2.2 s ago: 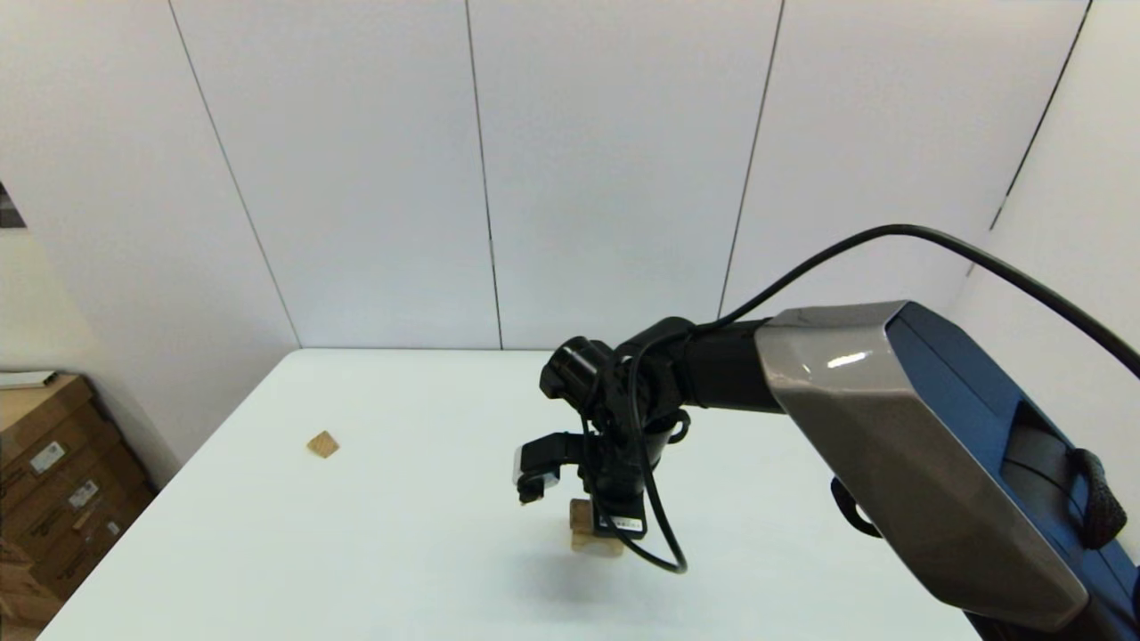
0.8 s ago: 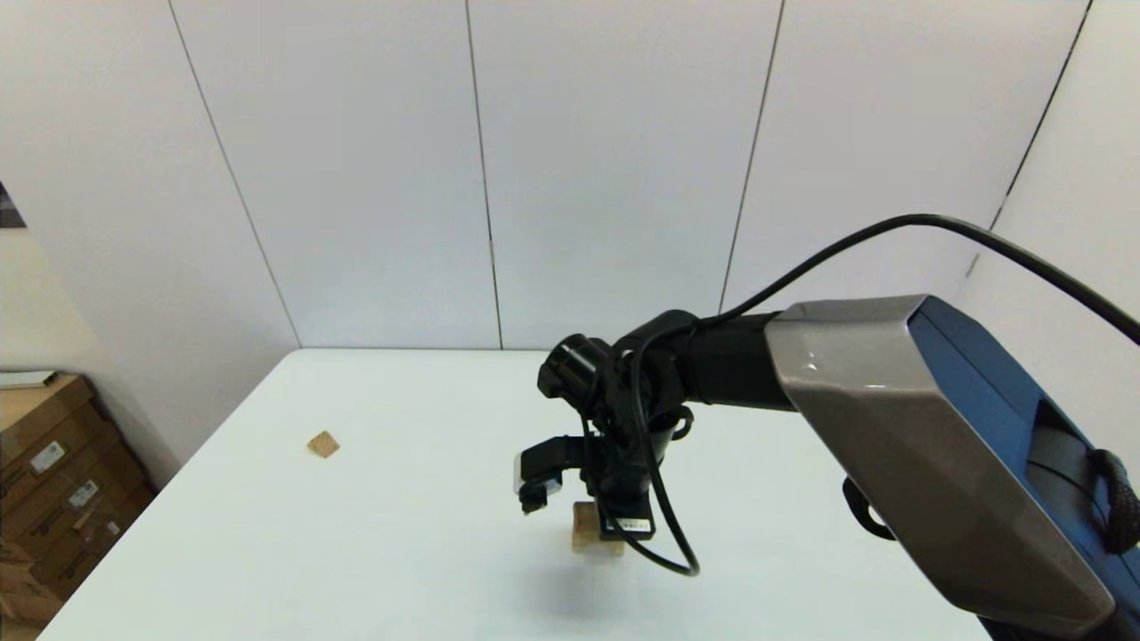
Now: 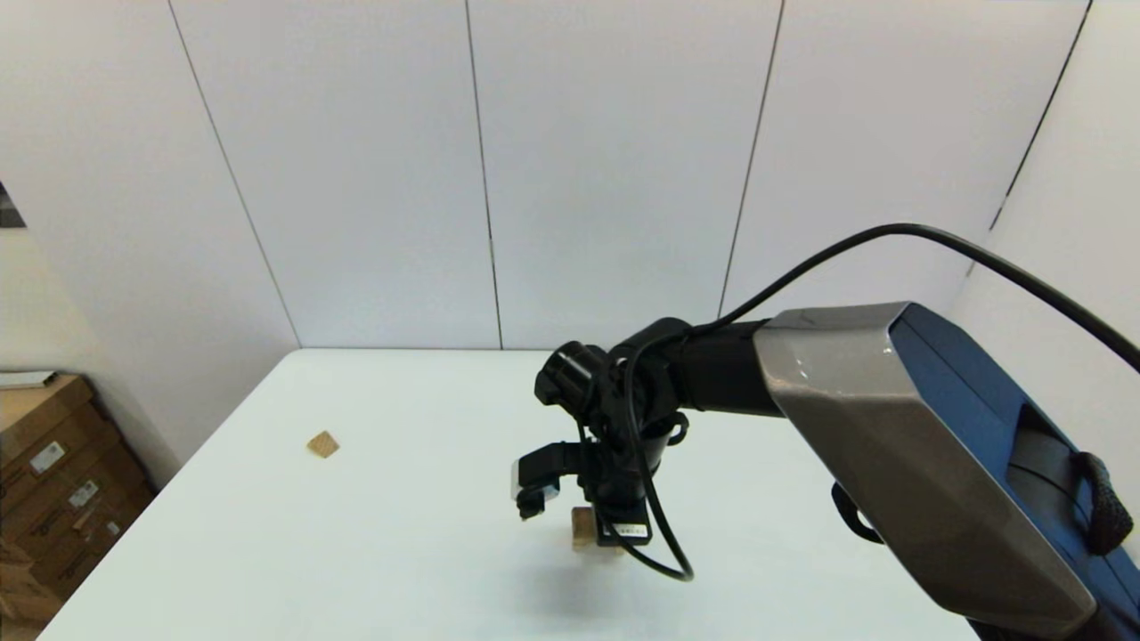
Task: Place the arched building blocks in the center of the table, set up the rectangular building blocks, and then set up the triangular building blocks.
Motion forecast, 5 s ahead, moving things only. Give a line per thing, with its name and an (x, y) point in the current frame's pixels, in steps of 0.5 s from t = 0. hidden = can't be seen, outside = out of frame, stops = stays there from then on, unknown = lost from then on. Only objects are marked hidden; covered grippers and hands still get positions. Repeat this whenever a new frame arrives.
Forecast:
robot's right gripper: (604, 514) (605, 512) (603, 511) (604, 511) (606, 509) (652, 433) (780, 331) (1011, 398) outside outside outside

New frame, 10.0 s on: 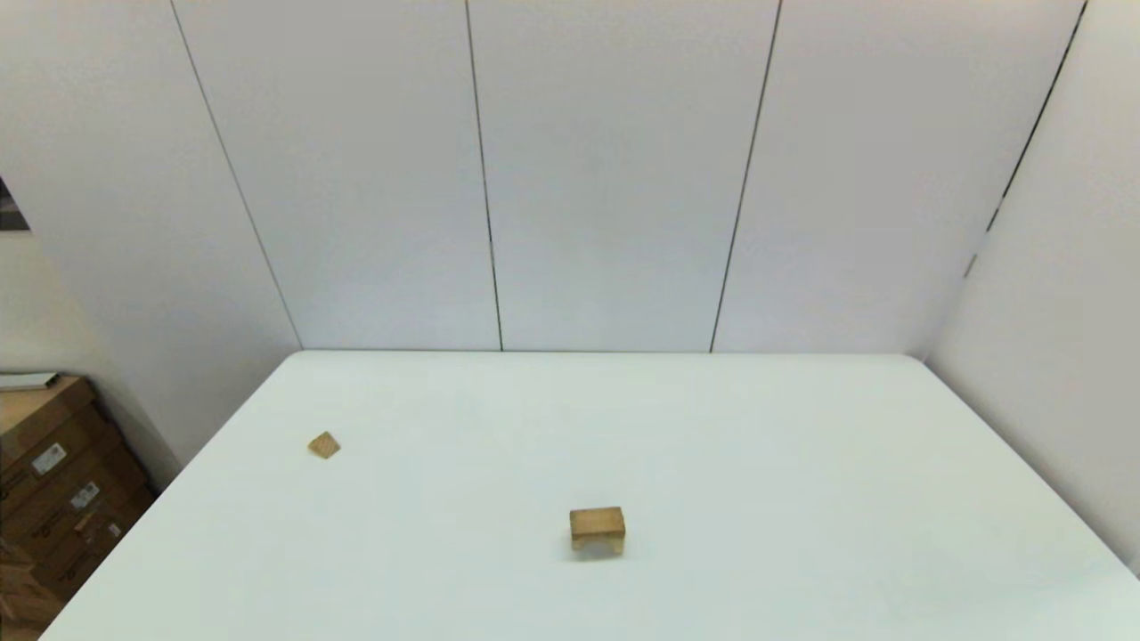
robot's left gripper: outside outside (146, 403) (210, 389) (276, 438) (301, 421) (311, 424) (310, 435) (311, 440) stops

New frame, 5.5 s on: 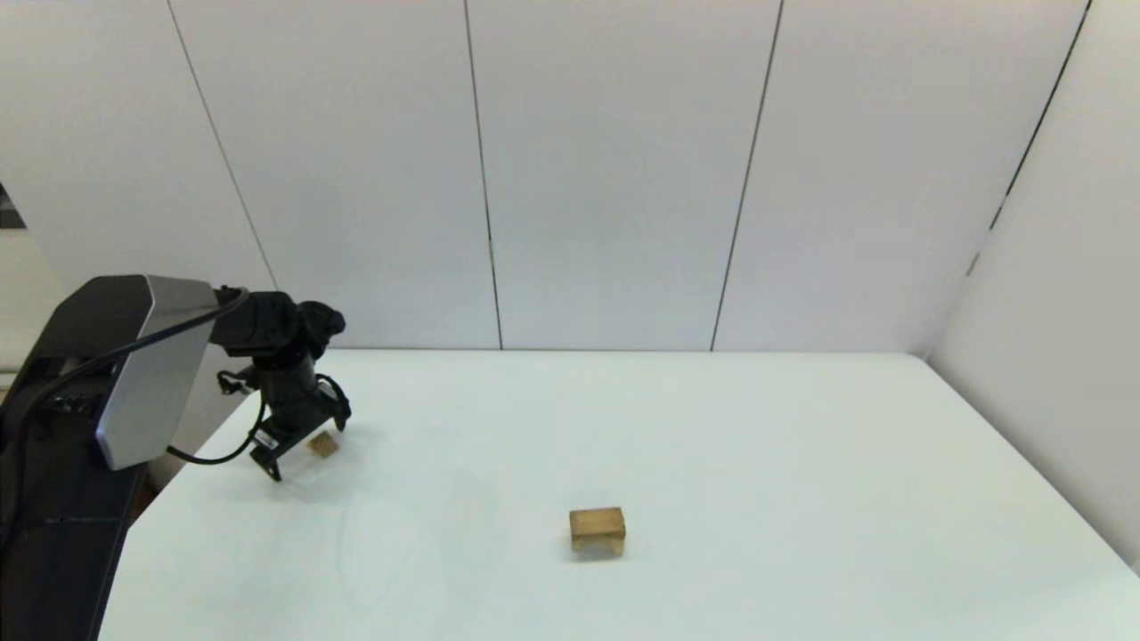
triangular wooden block: (322, 445) (322, 445) (315, 451) (308, 432) (310, 383) (355, 386) (415, 410) (482, 437) (553, 466) (588, 493) (595, 507)
robot's left gripper: (309, 445) (308, 445) (309, 445) (306, 430) (306, 376) (344, 370) (411, 397) (485, 422) (560, 445) (587, 482) (595, 496)

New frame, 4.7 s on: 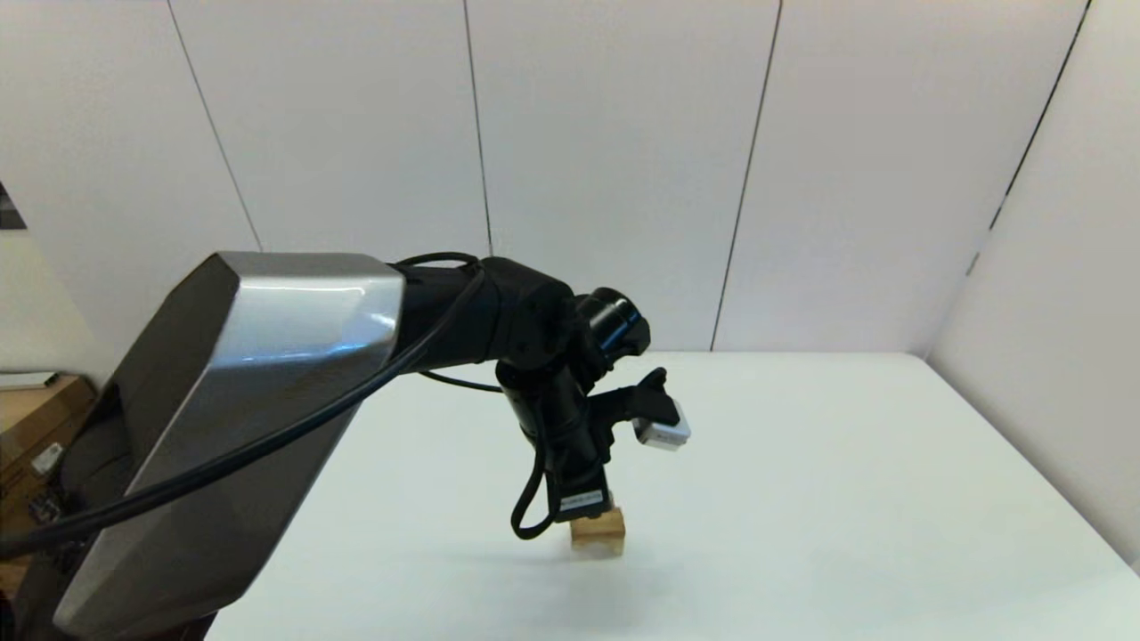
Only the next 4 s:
robot's left gripper: (589, 490) (595, 500) (593, 514) (596, 512) stops

